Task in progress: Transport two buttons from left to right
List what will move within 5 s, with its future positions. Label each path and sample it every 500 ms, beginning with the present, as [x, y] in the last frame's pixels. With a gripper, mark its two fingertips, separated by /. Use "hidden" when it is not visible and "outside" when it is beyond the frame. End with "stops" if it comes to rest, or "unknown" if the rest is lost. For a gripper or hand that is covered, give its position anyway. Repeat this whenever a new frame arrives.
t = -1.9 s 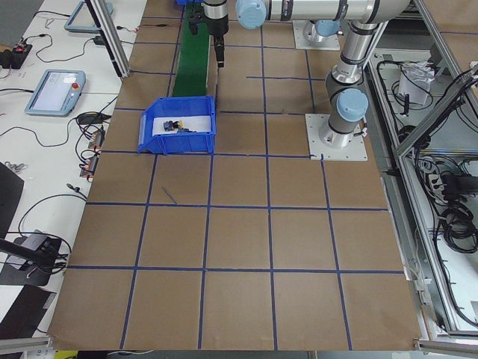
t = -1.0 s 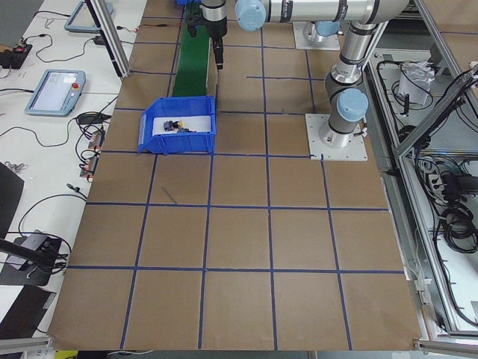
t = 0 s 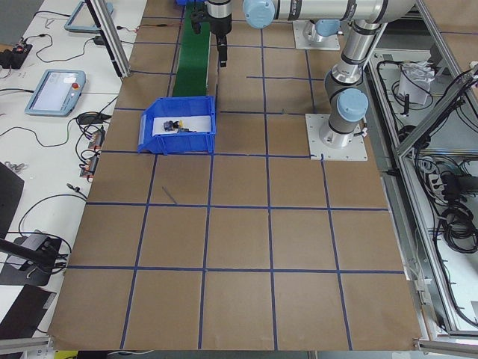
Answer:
robot's left gripper: [223, 67]/[221, 51] [219, 70]/[217, 54] [220, 70]/[218, 54] [214, 74]/[212, 58] [195, 89]/[194, 73] [181, 99]/[182, 83] [174, 111]/[176, 94] [173, 121]/[176, 105] [173, 126]/[176, 111] [173, 127]/[175, 115] [170, 130]/[172, 118]

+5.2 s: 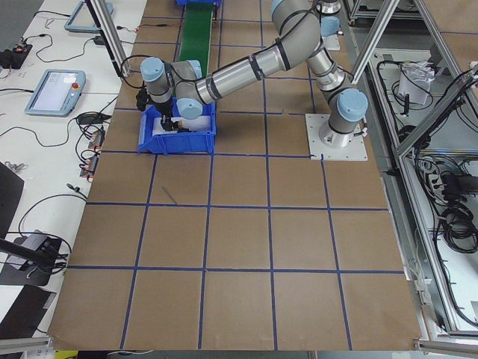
yellow push button: [173, 125] [173, 125] [173, 121] [173, 117] [176, 104] [185, 80] [192, 62] [190, 67] [188, 72] stops
robot's left gripper: [170, 130]/[171, 118] [169, 133]/[170, 121] [170, 130]/[171, 123] [168, 126]/[169, 119] [171, 113]/[172, 105] [183, 83]/[183, 76] [188, 67]/[188, 60] [184, 72]/[183, 66] [184, 77]/[184, 71] [180, 78]/[178, 64] [173, 83]/[171, 66]

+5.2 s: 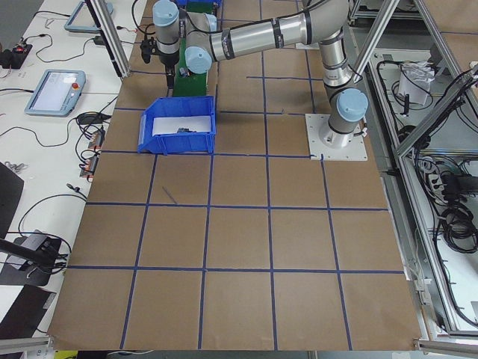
yellow push button: [188, 71] hidden hidden hidden hidden [189, 61] [189, 60] [189, 58] [190, 56] [190, 54] [190, 52]
red push button: [186, 132] [186, 132] [186, 132] [186, 132] [186, 132] [186, 132] [186, 132] [186, 132] [186, 132] [187, 131] [191, 109]
robot's left gripper: [171, 88]/[171, 71] [171, 108]/[176, 92] [178, 116]/[183, 103] [182, 126]/[187, 114] [185, 130]/[189, 118] [186, 132]/[189, 121] [184, 135]/[187, 124] [184, 136]/[187, 125] [184, 137]/[187, 126] [183, 137]/[185, 128] [182, 128]/[184, 120]
robot's right gripper: outside outside outside outside outside outside outside outside [210, 6]/outside [198, 25]/[197, 15] [192, 37]/[191, 27]

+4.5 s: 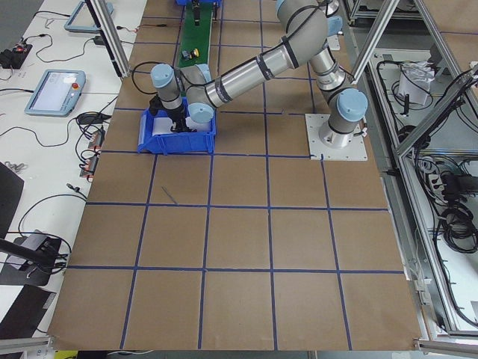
red push button: [187, 131] [191, 108] [195, 85] [194, 76] [187, 79] [184, 81] [183, 83] [183, 85] [184, 83] [184, 81] [184, 79]
robot's left gripper: [183, 136]/[185, 128] [182, 127]/[184, 120] [191, 97]/[193, 89] [190, 70]/[191, 63] [181, 81]/[182, 74] [179, 88]/[180, 80] [178, 90]/[180, 75] [184, 80]/[185, 64] [204, 68]/[204, 52] [216, 66]/[214, 50] [216, 65]/[214, 48]
robot's right gripper: [198, 26]/[197, 16] [192, 37]/[191, 27] [190, 45]/[188, 35] [185, 48]/[183, 38] [185, 52]/[183, 42] [184, 51]/[183, 45] [183, 45]/[182, 41] [183, 25]/[182, 21] outside outside outside

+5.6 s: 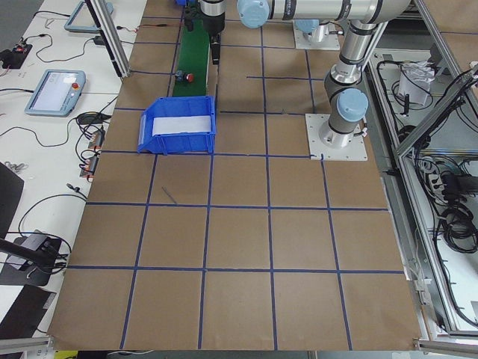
red push button: [184, 76] [184, 75] [184, 73] [185, 71] [185, 69] [185, 67] [185, 65] [186, 63] [186, 61] [186, 59] [187, 57]
robot's left gripper: [215, 64]/[213, 48] [215, 65]/[214, 49] [215, 66]/[213, 49] [215, 67]/[212, 51] [218, 65]/[216, 49] [224, 57]/[225, 41] [234, 58]/[235, 42] [237, 59]/[237, 43] [243, 63]/[243, 47] [261, 69]/[261, 55] [252, 76]/[253, 61]
robot's right gripper: outside outside outside outside outside outside outside outside outside outside [182, 2]/outside

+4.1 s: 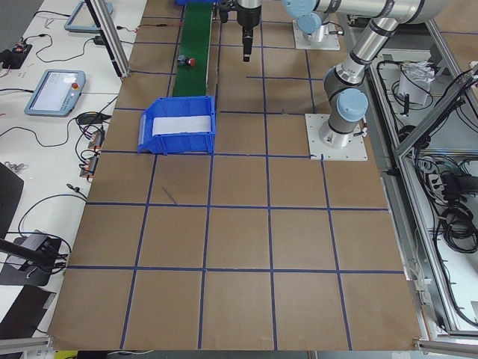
red push button: [186, 61] [186, 59] [187, 57] [187, 55] [187, 54] [187, 52] [187, 51] [188, 49] [188, 49] hidden hidden
robot's left gripper: [248, 61]/[248, 46] [260, 71]/[260, 56] [251, 76]/[252, 61] [248, 72]/[248, 57] [233, 80]/[235, 65] [220, 82]/[222, 68] [213, 82]/[216, 68] [213, 82]/[215, 68] [204, 79]/[206, 65] stops
robot's right gripper: outside outside [182, 6]/[182, 1] [182, 21]/[184, 16] [182, 33]/[184, 28] [181, 42]/[184, 37] [181, 46]/[184, 40] [180, 49]/[183, 43] [181, 51]/[183, 46] [180, 48]/[181, 45] [178, 41]/[179, 37]

